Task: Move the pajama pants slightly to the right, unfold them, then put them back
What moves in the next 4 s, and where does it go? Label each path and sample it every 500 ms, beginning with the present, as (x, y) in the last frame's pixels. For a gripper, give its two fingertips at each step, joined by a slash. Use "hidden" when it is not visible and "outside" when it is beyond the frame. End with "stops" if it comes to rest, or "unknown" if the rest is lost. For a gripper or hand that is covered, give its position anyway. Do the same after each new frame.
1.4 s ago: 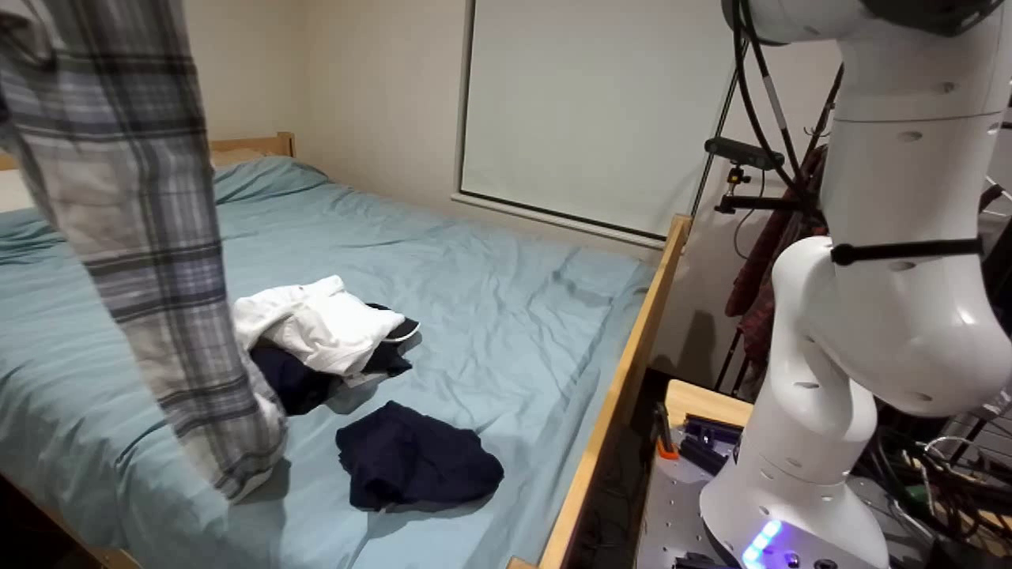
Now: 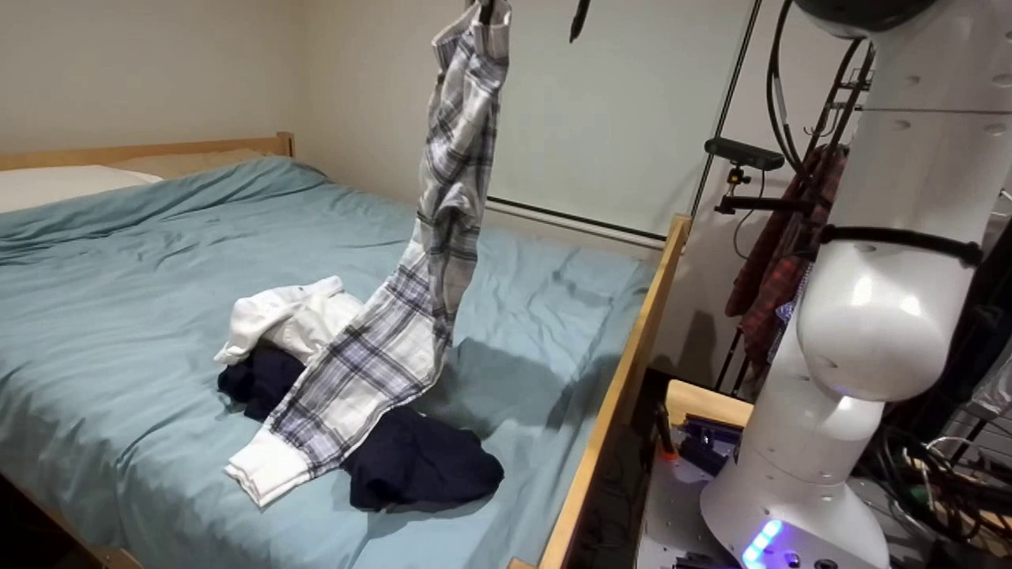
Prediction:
plaid pajama pants: (405, 300) (421, 317) (426, 319) (428, 321) (422, 339) (419, 348) (418, 355) (414, 364) (408, 373)
gripper: (490, 27)/(487, 26) (525, 80)/(523, 79) (537, 86)/(534, 85) (534, 90)/(532, 89) (526, 116)/(524, 116) (527, 214)/(525, 214) (551, 234)/(549, 235) (573, 228)/(571, 229) (579, 248)/(561, 250)

